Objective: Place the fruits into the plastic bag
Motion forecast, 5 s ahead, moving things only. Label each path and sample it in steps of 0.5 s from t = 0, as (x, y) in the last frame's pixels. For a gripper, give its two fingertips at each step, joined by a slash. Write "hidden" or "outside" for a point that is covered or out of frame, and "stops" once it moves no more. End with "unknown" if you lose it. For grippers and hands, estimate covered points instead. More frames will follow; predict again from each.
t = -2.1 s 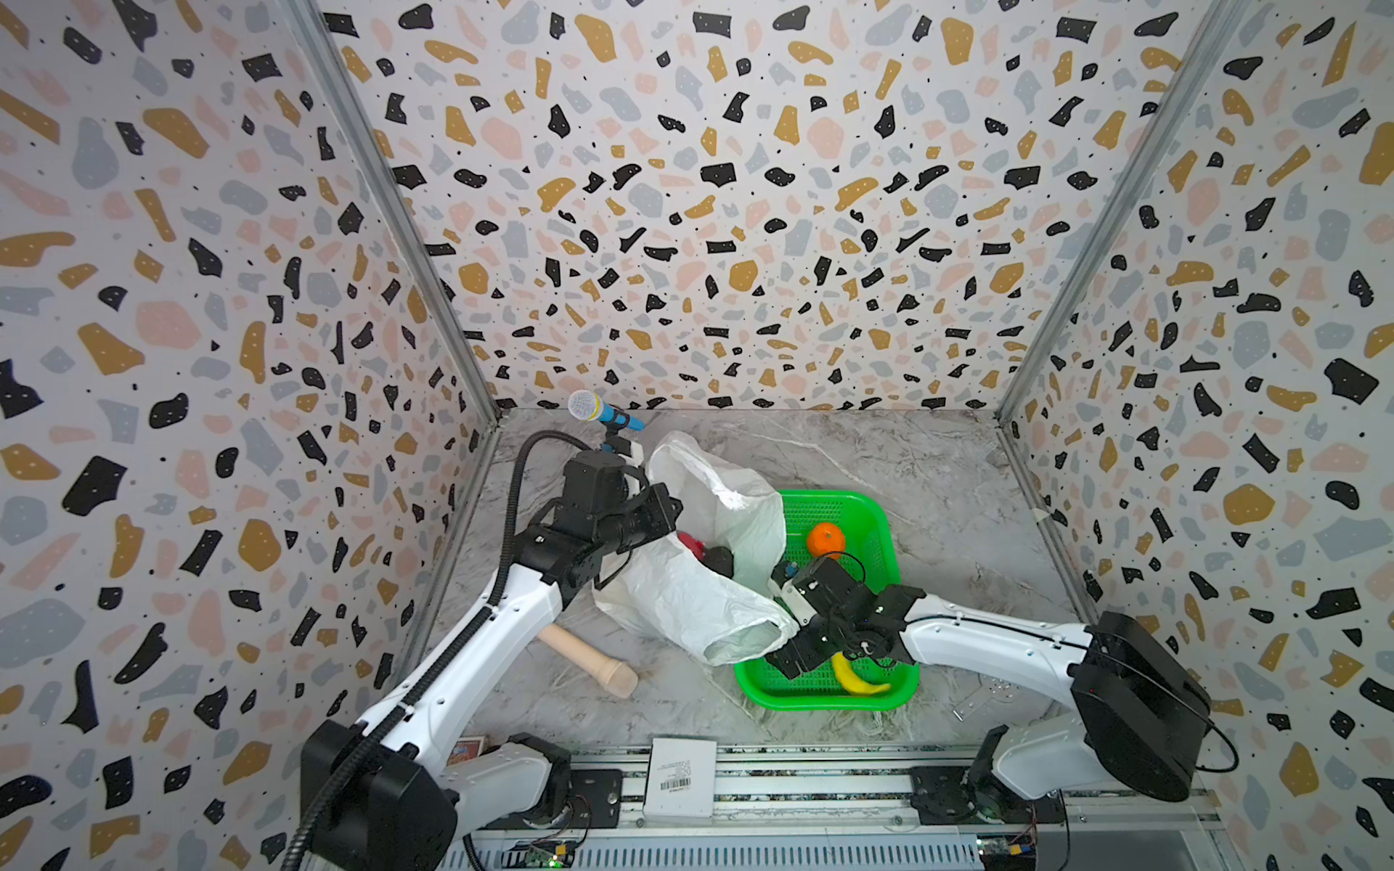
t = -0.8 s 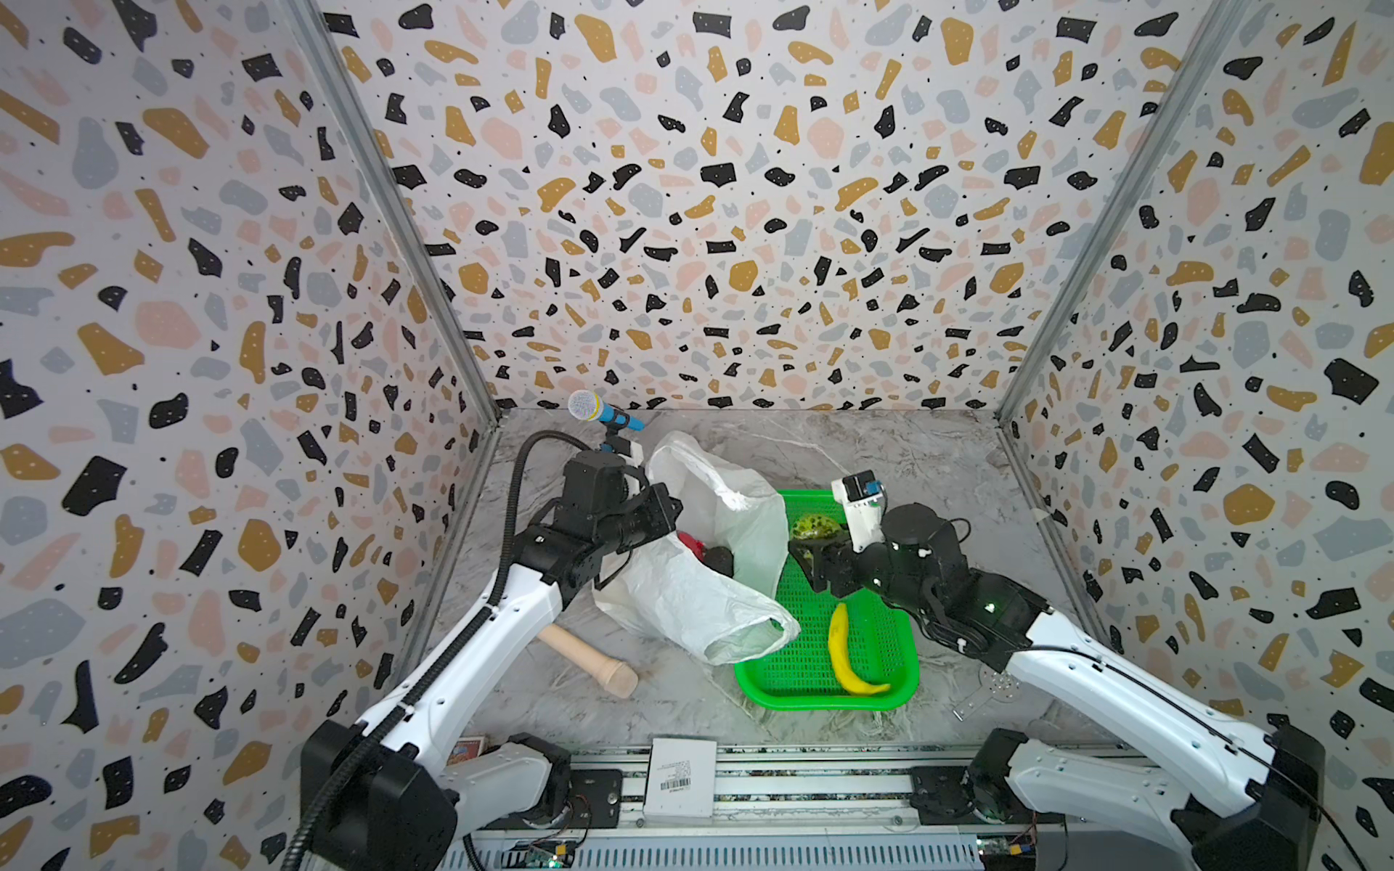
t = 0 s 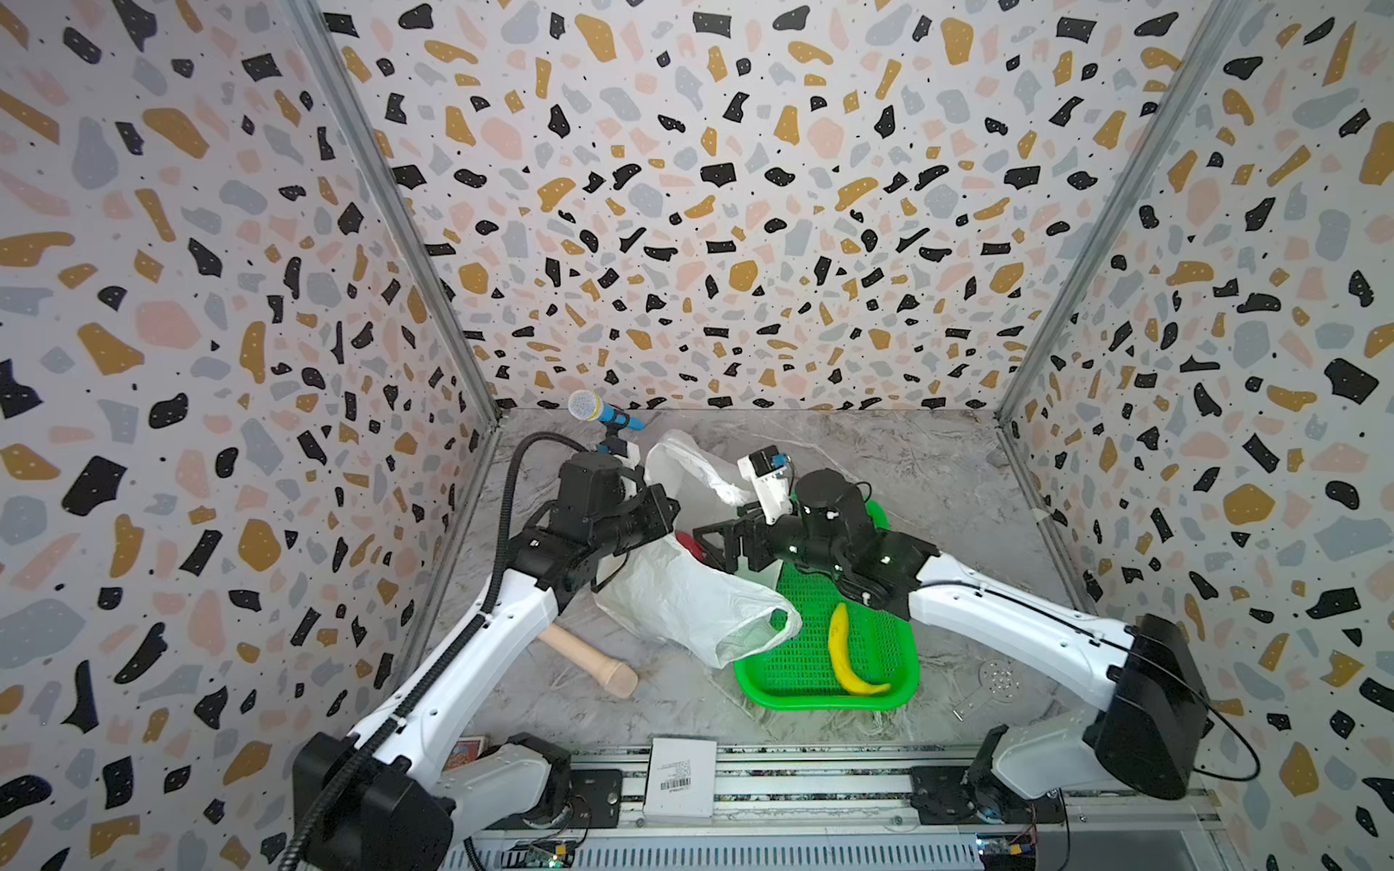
yellow banana: (845, 658) (845, 658) (845, 658) (846, 655) (830, 612) (778, 566) (706, 540) stops
robot's right gripper: (695, 534)/(735, 513) (834, 544)/(877, 547) (822, 629)/(864, 627) (826, 648)/(847, 645) (825, 627)/(834, 625) (749, 555)/(756, 552) (692, 519)/(716, 513) (742, 537)/(766, 526) (854, 524)/(884, 527) (822, 523)/(862, 525) (805, 539)/(837, 536)

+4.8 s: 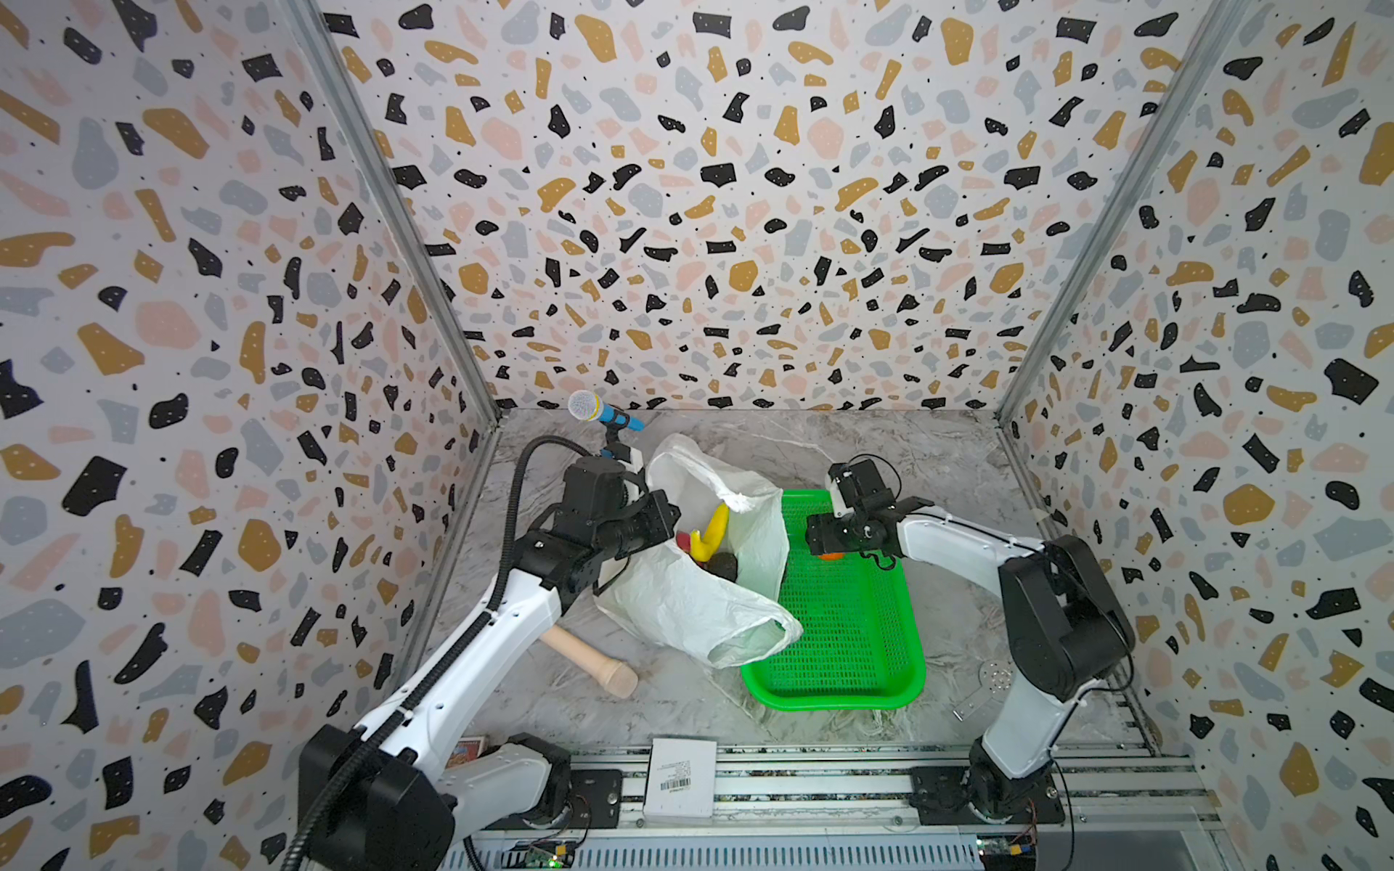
orange fruit: (828, 540) hidden (767, 557) (710, 542) (695, 515) (686, 499) stops
smooth green avocado: hidden hidden hidden hidden hidden hidden hidden hidden hidden (821, 496) (769, 518)
robot's right gripper: (808, 531)/(846, 529) (807, 543)/(839, 538) (767, 561)/(793, 547) (697, 515)/(738, 499) (755, 556)/(791, 532) (832, 558)/(871, 549) (792, 586)/(831, 580) (752, 564)/(790, 556) (762, 560)/(787, 556) (798, 521)/(823, 520) (737, 564)/(755, 551)

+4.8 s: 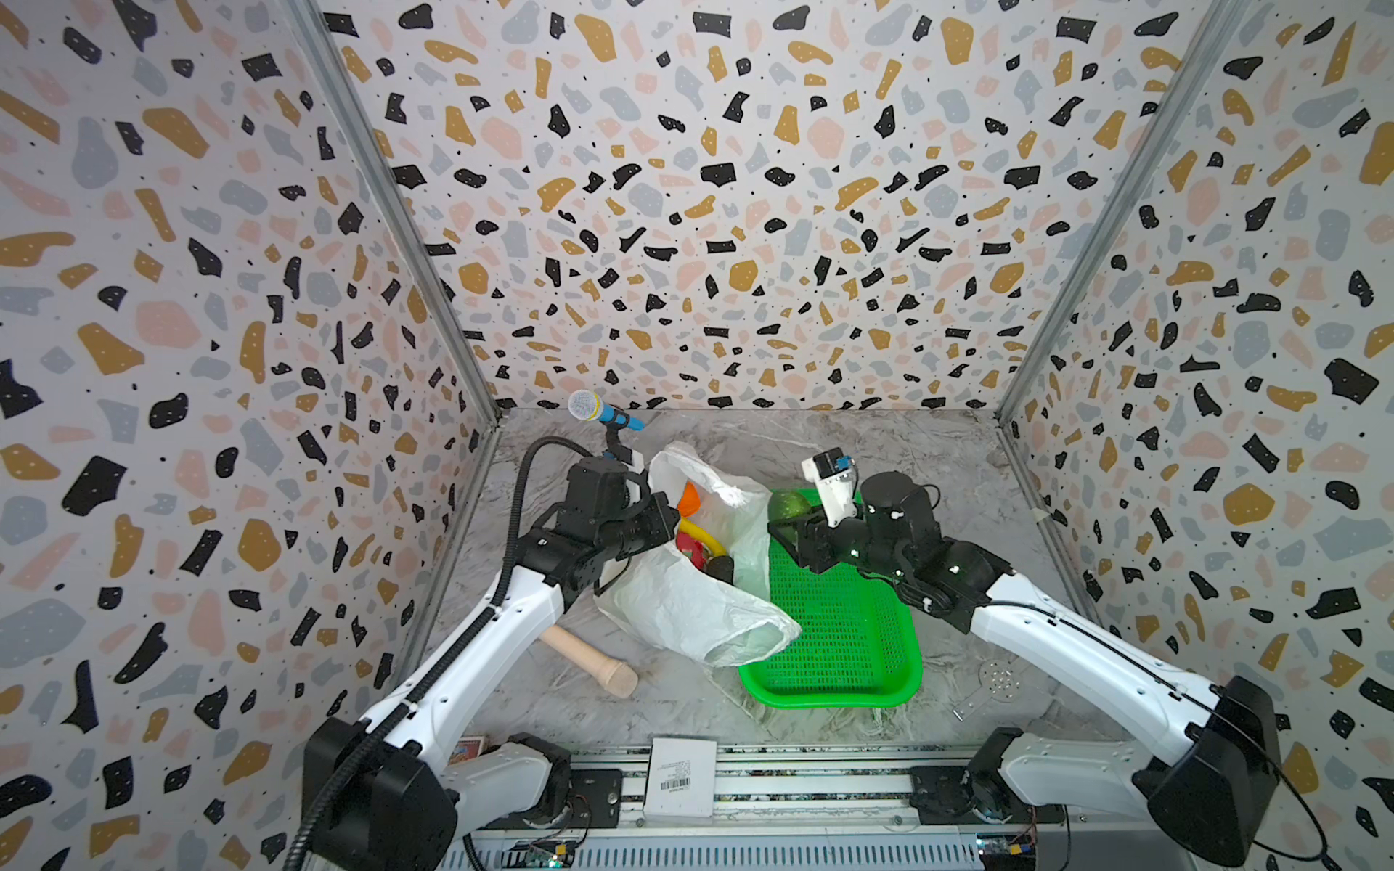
white plastic bag: (699, 562) (699, 562) (699, 562) (699, 562) (695, 554) (680, 547) (705, 521) (714, 552) stops
orange fruit: (686, 499) (686, 499) (686, 499) (686, 499) (686, 499) hidden hidden (716, 493) (715, 499) stops
smooth green avocado: (788, 512) (740, 527) (696, 541) (707, 516) (708, 514) hidden hidden hidden hidden hidden hidden
robot's left gripper: (679, 509)/(679, 509) (679, 510)/(679, 510) (679, 509)/(679, 509) (680, 509)/(680, 509) (679, 508)/(679, 508) (685, 495)/(685, 495) (698, 476)/(698, 476) (696, 484)/(696, 484) (679, 475)/(706, 468) (630, 439)/(665, 430) (551, 489)/(595, 471)
robot's right gripper: (769, 527)/(790, 517) (699, 548)/(721, 536) (719, 549)/(748, 526) (763, 622)/(784, 587) (765, 601)/(765, 601) (714, 461)/(714, 461) (752, 436)/(752, 436) (759, 479)/(759, 479) (767, 484)/(783, 473) (783, 535)/(820, 504) (889, 520)/(951, 518)

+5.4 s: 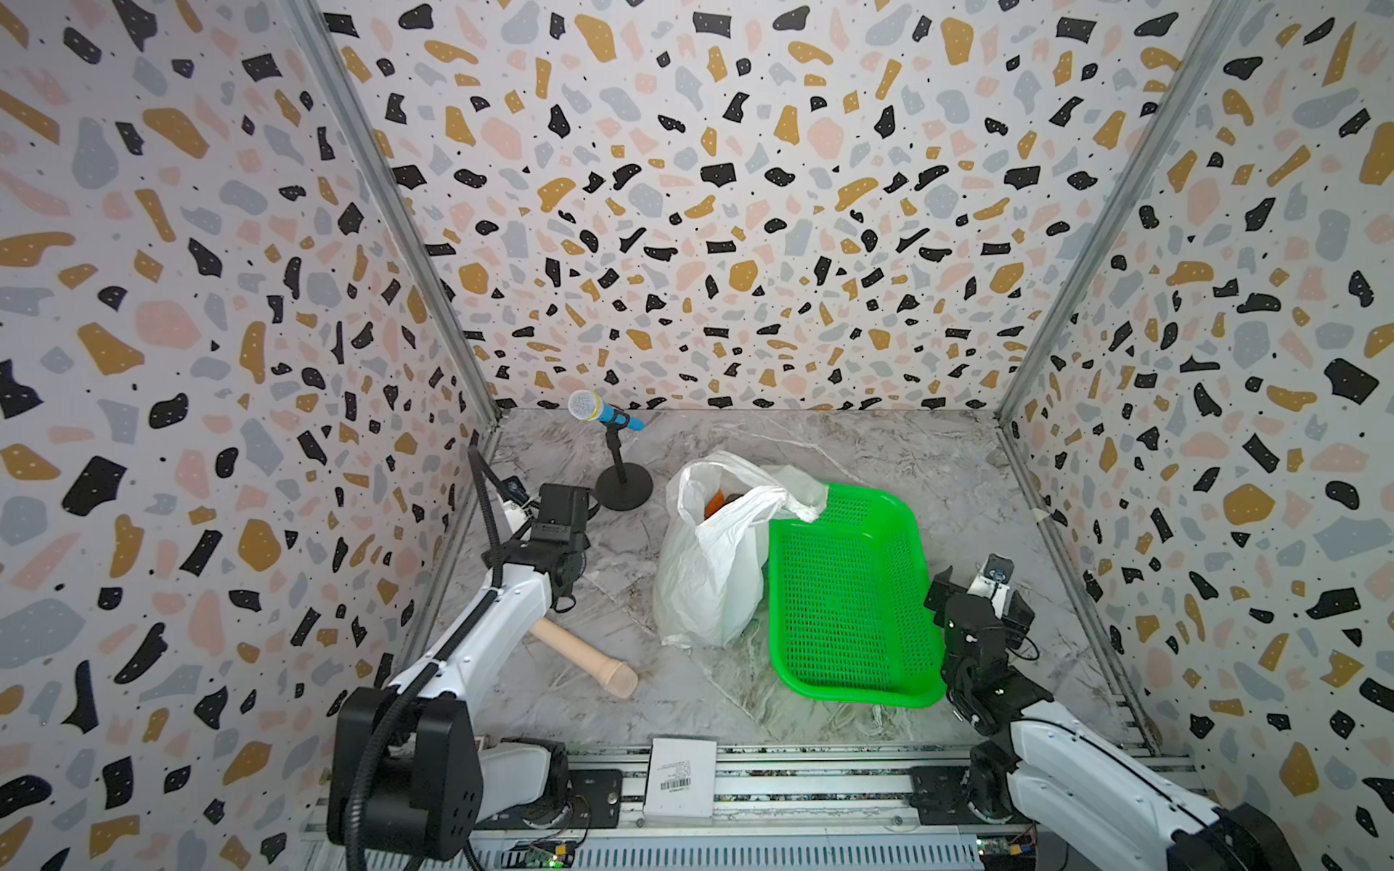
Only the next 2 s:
robot's left gripper: (503, 554)/(554, 523) (476, 558)/(524, 524) (494, 547)/(545, 522) (509, 539)/(563, 521) (504, 548)/(560, 530)
robot's right gripper: (954, 567)/(1012, 592) (971, 534)/(1026, 562) (924, 523)/(979, 526) stops

